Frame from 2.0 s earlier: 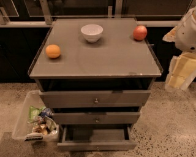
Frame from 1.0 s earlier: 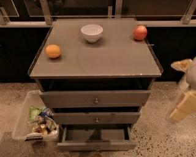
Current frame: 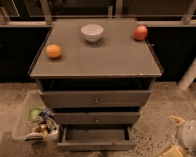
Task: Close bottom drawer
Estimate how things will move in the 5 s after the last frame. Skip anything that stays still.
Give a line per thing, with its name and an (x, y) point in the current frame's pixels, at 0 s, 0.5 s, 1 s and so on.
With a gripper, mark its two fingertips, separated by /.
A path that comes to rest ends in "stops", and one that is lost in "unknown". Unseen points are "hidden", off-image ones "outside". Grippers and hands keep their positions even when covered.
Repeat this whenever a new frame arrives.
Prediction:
robot gripper: (170, 117)/(155, 156) (174, 120)/(157, 154) (172, 125)/(155, 151) (169, 128)/(153, 152) (167, 128)/(151, 152) (164, 137)/(149, 156) (160, 143)/(146, 156) (155, 147)/(143, 156) (147, 150)/(138, 156) (141, 152)/(133, 156) (138, 152)/(130, 156)

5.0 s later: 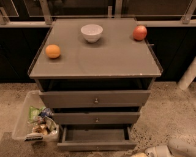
gray drawer with metal knob: (97, 136) (97, 136) (97, 136) (97, 136) (97, 136) (97, 136) (97, 136) (97, 133) (97, 129) (97, 127) (97, 126)
robot gripper: (138, 152)/(130, 156) (134, 153)/(130, 155) (130, 155)/(129, 152) (127, 155)/(125, 151) (123, 153)/(121, 149) (122, 153)/(120, 149) (121, 153)/(118, 149) (120, 148)/(117, 144) (118, 143)/(116, 139) (117, 138)/(115, 134) (119, 139)/(117, 135)

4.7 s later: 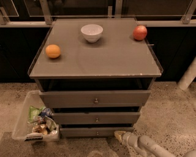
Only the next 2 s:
robot gripper: (117, 137)/(115, 133) (120, 140)/(118, 136) (124, 142)/(122, 139) (124, 144)/(122, 141) (124, 144)/(122, 141)

